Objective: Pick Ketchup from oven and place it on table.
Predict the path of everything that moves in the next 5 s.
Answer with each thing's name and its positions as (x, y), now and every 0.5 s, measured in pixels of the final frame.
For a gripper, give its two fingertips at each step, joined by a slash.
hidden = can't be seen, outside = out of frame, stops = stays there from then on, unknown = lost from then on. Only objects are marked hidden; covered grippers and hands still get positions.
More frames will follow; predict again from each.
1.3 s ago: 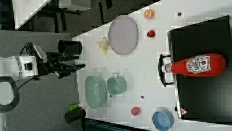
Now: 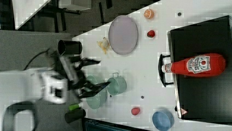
red plush ketchup bottle: (197, 65) (198, 67) (198, 69) (199, 71) (197, 68) (194, 64) (146, 55) (109, 50) (98, 58) (98, 65) (119, 73)
black two-finger robot gripper: (100, 62)/(110, 83) (133, 61)/(140, 83) (166, 60)/(169, 83) (198, 59)/(198, 84) (198, 57)/(198, 79) (194, 55)/(196, 75) (147, 45)/(151, 65) (110, 41)/(116, 60) (99, 50)/(107, 63) (100, 58)/(109, 68) (120, 67)/(129, 76)

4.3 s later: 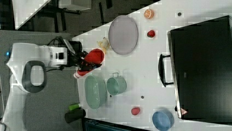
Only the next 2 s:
red plush ketchup bottle: (91, 62) (112, 70) (127, 75) (133, 74) (140, 73)
black two-finger robot gripper: (92, 55)/(101, 65) (113, 64)/(121, 73) (120, 68)/(128, 77) (107, 65)/(116, 76) (95, 62)/(104, 74)

